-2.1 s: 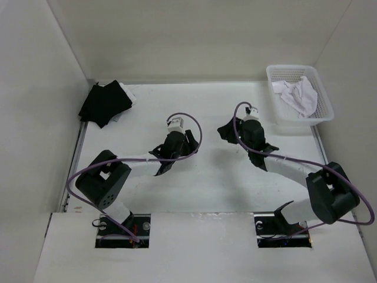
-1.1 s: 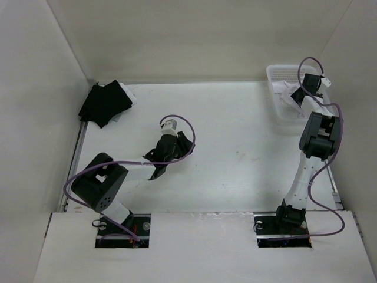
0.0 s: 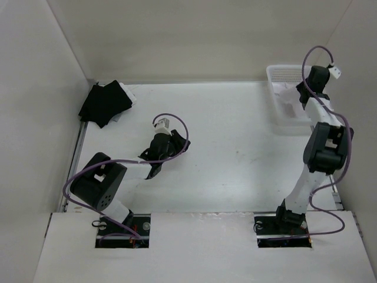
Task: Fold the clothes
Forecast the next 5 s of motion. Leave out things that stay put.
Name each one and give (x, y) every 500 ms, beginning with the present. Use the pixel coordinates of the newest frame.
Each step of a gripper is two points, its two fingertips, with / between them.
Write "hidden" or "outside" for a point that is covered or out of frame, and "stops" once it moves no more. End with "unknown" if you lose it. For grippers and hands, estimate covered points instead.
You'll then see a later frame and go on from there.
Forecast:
white tank top: (295, 98) (253, 108) (196, 162) (192, 165) (191, 165) (191, 165) (191, 165) (191, 165) (187, 165) (185, 156) (185, 154)
robot's left gripper: (184, 143)/(189, 142) (168, 140)/(173, 137) (149, 140)/(154, 136) (168, 144)/(171, 143) (202, 186)/(207, 188) (201, 188)/(207, 191) (201, 187)/(205, 190) (203, 187)/(205, 188) (160, 152)/(161, 152) (145, 164)/(146, 163) (152, 166)/(154, 165)
robot's right gripper: (304, 86)/(304, 86) (262, 47)/(262, 47) (203, 121)/(205, 122) (212, 134)/(212, 134) (230, 154)/(232, 155) (231, 159)/(233, 160) (229, 157)/(232, 158) (227, 158)/(232, 160) (216, 164)/(220, 165) (214, 123)/(217, 125) (221, 164)/(221, 164)

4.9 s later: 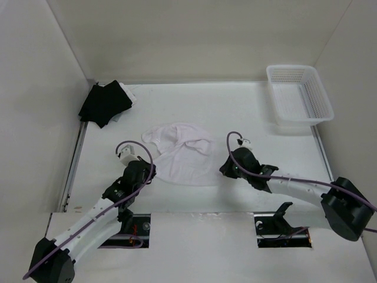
white tank top: (185, 154) (185, 154) (186, 149) (188, 134) (187, 129) (181, 96) (176, 45) (185, 101) (183, 144) (184, 139) (185, 128)
robot's left gripper: (153, 166)/(154, 165) (153, 163)/(155, 162) (154, 162)/(155, 161) (142, 120)/(143, 119) (85, 85)/(86, 85) (122, 75)/(123, 74) (115, 33)/(116, 32) (116, 68)/(117, 67) (133, 150)/(134, 150) (135, 153)/(136, 152) (140, 92)/(141, 91)
robot's right gripper: (221, 168)/(221, 168) (221, 181)/(226, 182) (221, 180)/(221, 180) (239, 129)/(239, 129) (286, 68)/(286, 68) (252, 58)/(252, 58) (245, 22)/(245, 22) (251, 60)/(251, 60) (236, 163)/(236, 163) (226, 164)/(226, 164) (224, 87)/(224, 87)

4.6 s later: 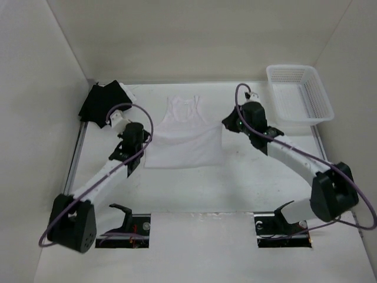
white tank top: (184, 137) (185, 127) (186, 118) (186, 118) (186, 118) (186, 118) (186, 118) (186, 130) (187, 153) (191, 148) (194, 148)
robot's left gripper: (140, 129)/(141, 128) (140, 99)/(145, 94) (140, 143)/(146, 136) (147, 145)/(150, 140) (145, 143)/(148, 137) (147, 142)/(148, 139) (147, 142)/(148, 140) (131, 119)/(132, 118) (139, 119)/(140, 118) (147, 117)/(148, 116) (150, 137)/(151, 136)
robot's right gripper: (223, 121)/(223, 121) (222, 91)/(227, 94) (217, 137)/(217, 137) (220, 144)/(224, 146) (220, 142)/(225, 145) (218, 140)/(220, 142) (219, 139)/(219, 139) (235, 127)/(235, 127) (236, 120)/(236, 120) (230, 108)/(230, 108) (237, 139)/(237, 139)

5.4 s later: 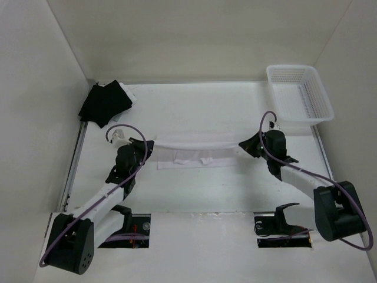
white tank top: (196, 150) (197, 155) (197, 157) (197, 157) (198, 157) (202, 156) (192, 155) (186, 157) stops
robot's left gripper: (151, 142)/(152, 141) (152, 159)/(153, 158) (147, 156)/(149, 154) (200, 152)/(203, 151) (200, 167)/(202, 166) (184, 152)/(186, 150) (158, 148)/(160, 146) (148, 148)/(150, 146) (178, 159)/(180, 157) (175, 167)/(177, 165) (162, 152)/(168, 149)
robot's right gripper: (240, 143)/(240, 143) (238, 160)/(238, 160) (232, 170)/(237, 173) (235, 164)/(239, 166) (230, 162)/(230, 162) (236, 150)/(236, 150) (189, 140)/(189, 140) (167, 159)/(172, 158) (182, 146)/(182, 146) (176, 146)/(176, 146) (178, 136)/(179, 137)

